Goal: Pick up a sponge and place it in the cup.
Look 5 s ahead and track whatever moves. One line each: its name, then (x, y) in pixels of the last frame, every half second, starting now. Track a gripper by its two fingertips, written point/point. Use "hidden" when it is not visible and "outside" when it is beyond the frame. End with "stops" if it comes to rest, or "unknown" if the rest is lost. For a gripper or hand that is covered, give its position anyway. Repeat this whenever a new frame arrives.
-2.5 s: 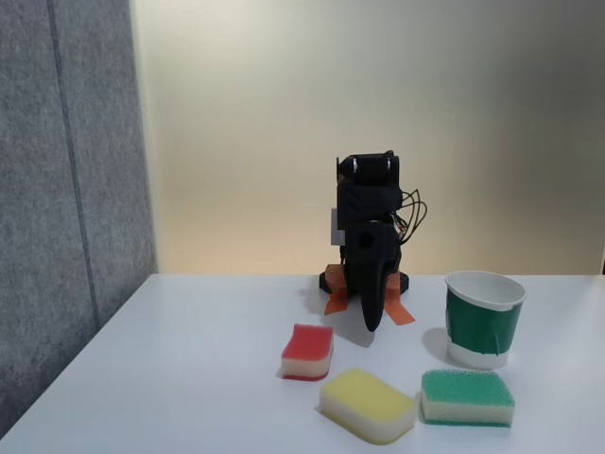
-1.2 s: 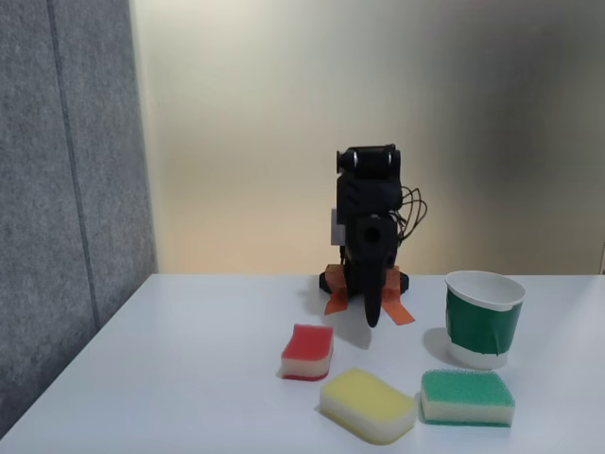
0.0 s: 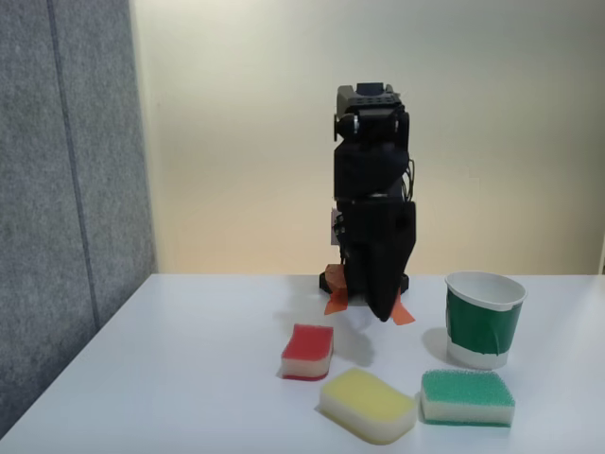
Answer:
black robot gripper: (384, 321)/(380, 315) (374, 307)/(371, 303) (337, 316)/(337, 309) (316, 332)/(316, 324) (299, 325)/(300, 318) (301, 292)/(302, 286) (314, 307)/(311, 298) (315, 323)/(299, 303) (323, 341)/(290, 305) (340, 351)/(293, 306) (342, 358)/(292, 312)

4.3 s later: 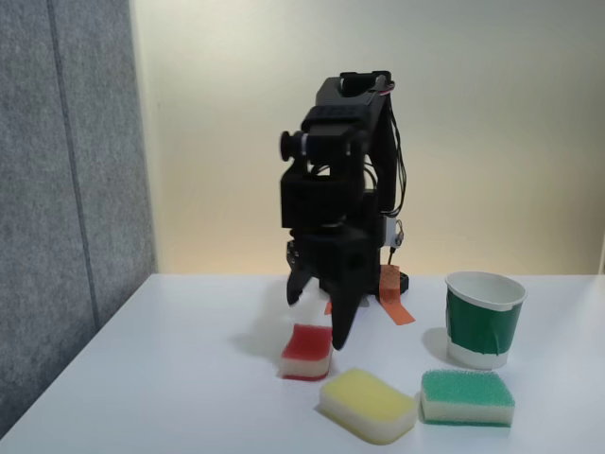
red and white sponge: (308, 352) (308, 352) (308, 352) (308, 352) (318, 356) (325, 339) (342, 299) (407, 267) (464, 256) (479, 262) (500, 259)
black robot gripper: (337, 349)/(291, 305) (345, 354)/(295, 308) (337, 364)/(287, 318) (330, 374)/(279, 327) (332, 377)/(300, 340) (333, 358)/(313, 328) (345, 316)/(331, 290) (409, 283)/(396, 259) (465, 273)/(452, 249) (479, 278)/(465, 254) (502, 275)/(486, 252)

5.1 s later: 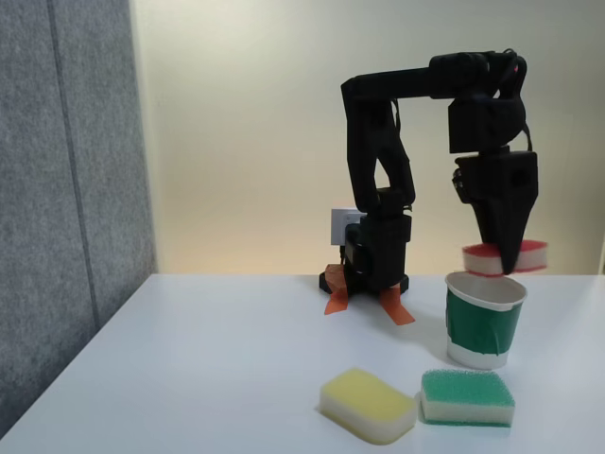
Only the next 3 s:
red and white sponge: (505, 258) (497, 264) (491, 281) (485, 304) stops
black robot gripper: (507, 274)/(491, 252) (505, 281)/(480, 253) (502, 269)/(483, 248) (499, 245)/(494, 239) (461, 267)/(456, 261) (423, 289)/(418, 283) (400, 302)/(395, 296)

